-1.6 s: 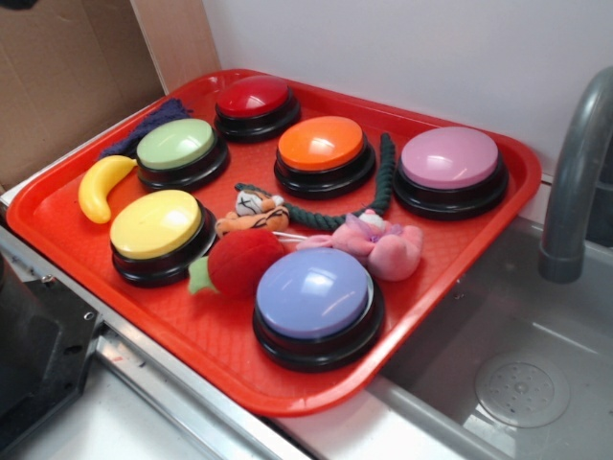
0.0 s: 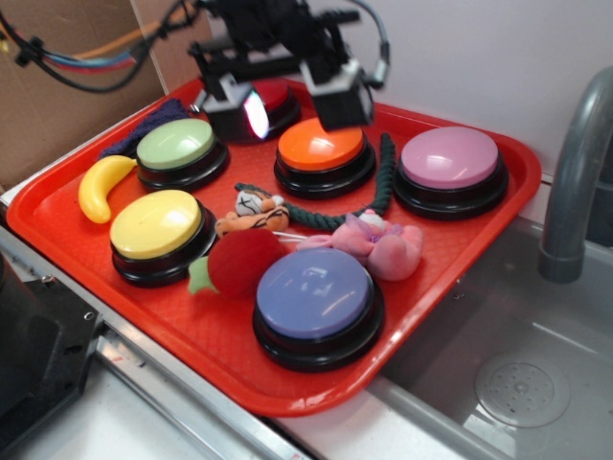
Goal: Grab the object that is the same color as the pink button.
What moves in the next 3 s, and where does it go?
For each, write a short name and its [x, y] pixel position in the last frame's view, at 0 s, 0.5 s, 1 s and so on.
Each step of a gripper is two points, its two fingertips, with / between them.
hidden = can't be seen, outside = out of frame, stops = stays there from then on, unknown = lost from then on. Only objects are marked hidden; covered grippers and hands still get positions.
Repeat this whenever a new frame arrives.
pink plush bunny: [374, 246] [374, 246] [374, 246] [385, 248] [387, 247] [358, 229] [295, 178]
small plush tiger: [253, 214] [253, 214] [255, 213] [248, 212] [243, 211] [241, 212] [239, 214]
robot's right gripper: [265, 135]/[347, 120] [317, 189]/[399, 170] [340, 240]/[419, 224] [361, 244]/[424, 229] [380, 243]/[417, 235] [355, 229]/[383, 228] [268, 116]/[294, 122]

